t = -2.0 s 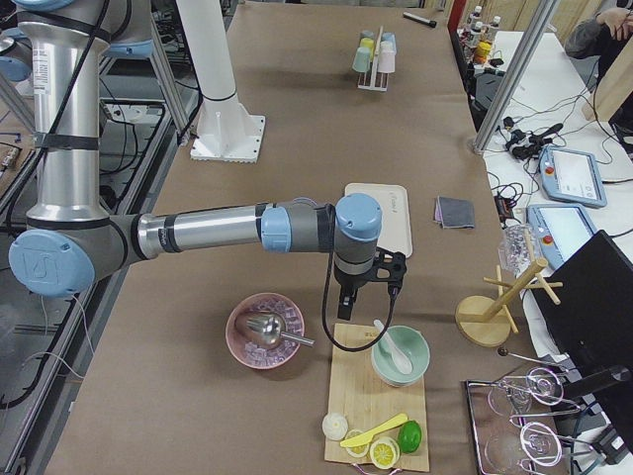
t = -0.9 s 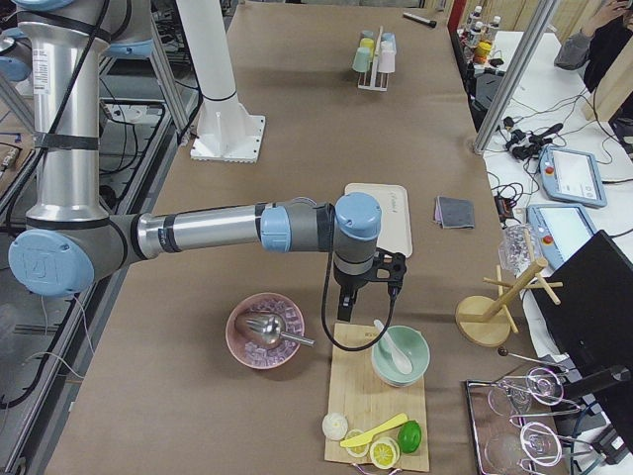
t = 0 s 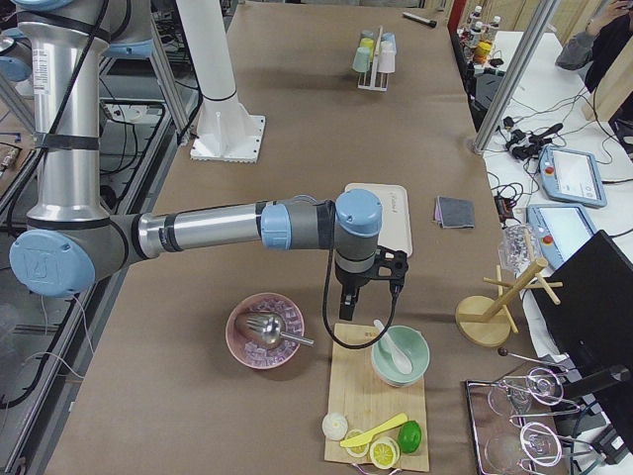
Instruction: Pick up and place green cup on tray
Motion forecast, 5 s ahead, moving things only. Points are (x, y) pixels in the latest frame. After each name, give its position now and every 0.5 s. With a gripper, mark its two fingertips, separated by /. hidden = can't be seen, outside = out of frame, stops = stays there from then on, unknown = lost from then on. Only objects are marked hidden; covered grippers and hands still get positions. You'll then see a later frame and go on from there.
robot's left gripper: outside outside outside outside/(356, 6) (369, 7)/(351, 12) (363, 16)/(345, 16) (364, 26)/(348, 23) (364, 46)/(350, 39) (361, 53)/(348, 44) stops
robot's right gripper: (355, 282)/(349, 316) (355, 284)/(348, 318) (355, 284)/(349, 317) (365, 256)/(363, 287) (355, 232)/(356, 259) (367, 242)/(369, 268) (374, 246)/(376, 270) (371, 247)/(373, 270) (371, 251)/(373, 268) stops

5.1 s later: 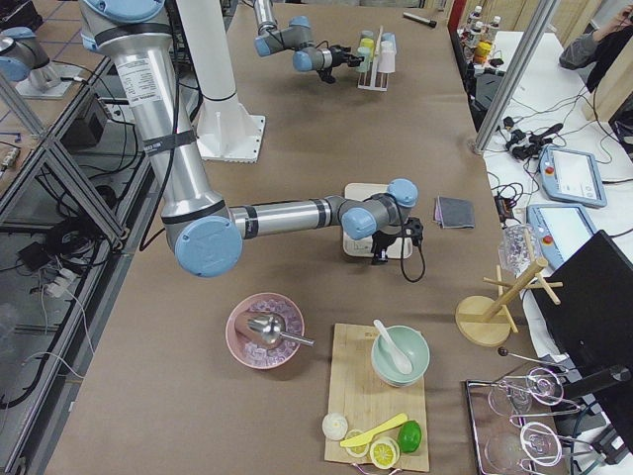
cream rectangular tray: (377, 220) (380, 216) (384, 211) (387, 199) (389, 176) (386, 157) (375, 145) (363, 135) (356, 138) (351, 139) (350, 140)
robot's left gripper: (360, 57)/(348, 49) (361, 58)/(349, 49) (364, 57)/(353, 48) (366, 57)/(354, 48) (368, 55)/(356, 46) (369, 56)/(357, 47) (370, 57)/(358, 48) (371, 57)/(359, 48) (371, 57)/(360, 48) (371, 55)/(362, 49) (369, 46)/(360, 40)
robot's right gripper: (374, 254)/(375, 264) (375, 257)/(376, 260) (380, 252)/(380, 254) (391, 230)/(391, 231) (396, 209)/(396, 211) (386, 181)/(386, 182) (371, 163)/(371, 165) (359, 161)/(359, 162) (354, 164)/(354, 165) (350, 166)/(350, 167) (351, 165)/(351, 171)

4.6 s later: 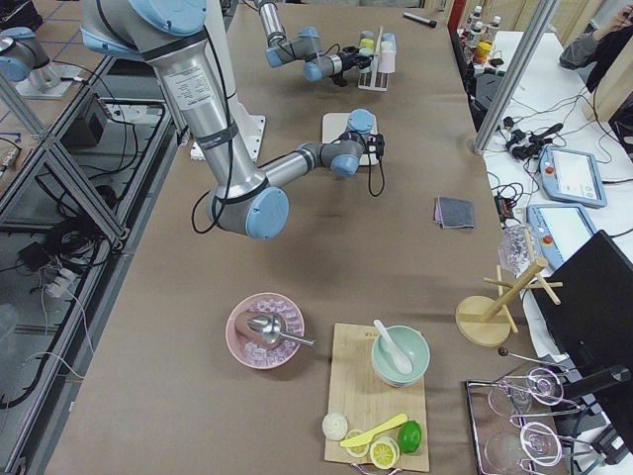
pale green cup: (364, 59) (361, 45) (356, 37) (349, 33) (346, 44) (348, 66) (349, 88) (352, 101) (354, 109) (356, 117) (359, 120)
robot's left gripper: (371, 55)/(362, 48) (368, 41)/(359, 35) (362, 23)/(352, 18) (352, 13)/(340, 16) (343, 35)/(333, 47) (345, 66)/(338, 78) (351, 95)/(344, 105) (350, 110)/(345, 120) (353, 118)/(349, 129) (356, 121)/(353, 131) (359, 126)/(357, 136)
robot's right gripper: (349, 166)/(349, 167) (354, 162)/(354, 174) (372, 154)/(370, 176) (366, 146)/(362, 168) (360, 164)/(359, 188) (354, 183)/(355, 208) (348, 218)/(353, 244) (337, 254)/(344, 284) (334, 276)/(340, 309) (334, 278)/(337, 313) (345, 280)/(347, 315)

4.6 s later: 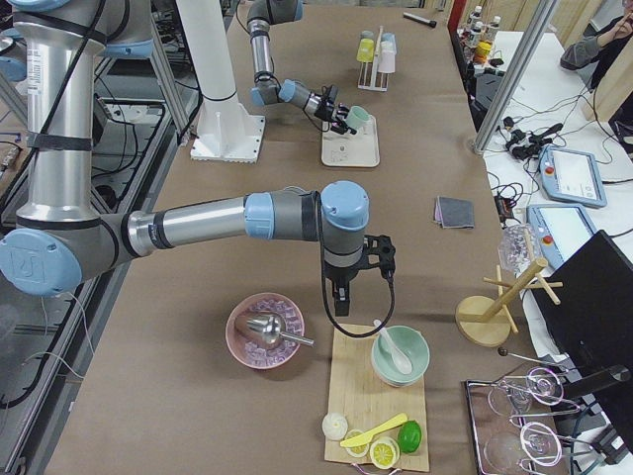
pale green cup: (357, 119) (359, 120) (362, 121) (364, 122) (363, 123) (362, 124) (358, 125) (353, 127) (349, 128) stops
robot's left gripper: (356, 122)/(354, 132) (360, 127)/(358, 137) (362, 129)/(360, 140) (364, 125)/(363, 135) (363, 124)/(362, 135) (362, 125)/(361, 136) (358, 128)/(357, 139) (355, 130)/(354, 141) (352, 129)/(351, 141) (350, 125)/(348, 140) (350, 110)/(347, 125)
robot's right gripper: (338, 277)/(341, 312) (344, 283)/(345, 319) (341, 296)/(340, 332) stops

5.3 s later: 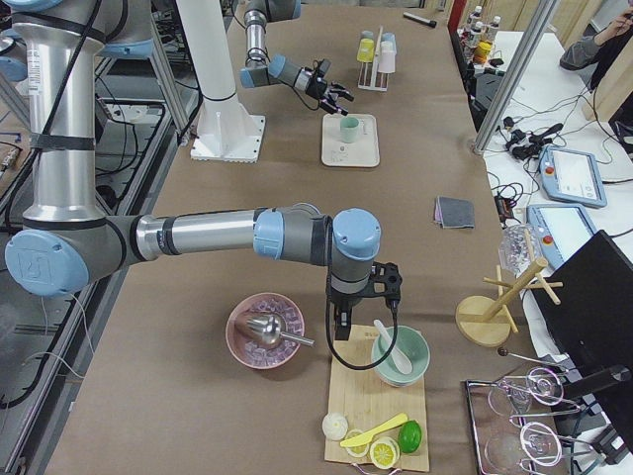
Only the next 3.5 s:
robot's left gripper: (351, 101)/(345, 115) (355, 83)/(345, 95) (367, 58)/(358, 70) (375, 20)/(367, 32) outside/(358, 5) outside outside outside

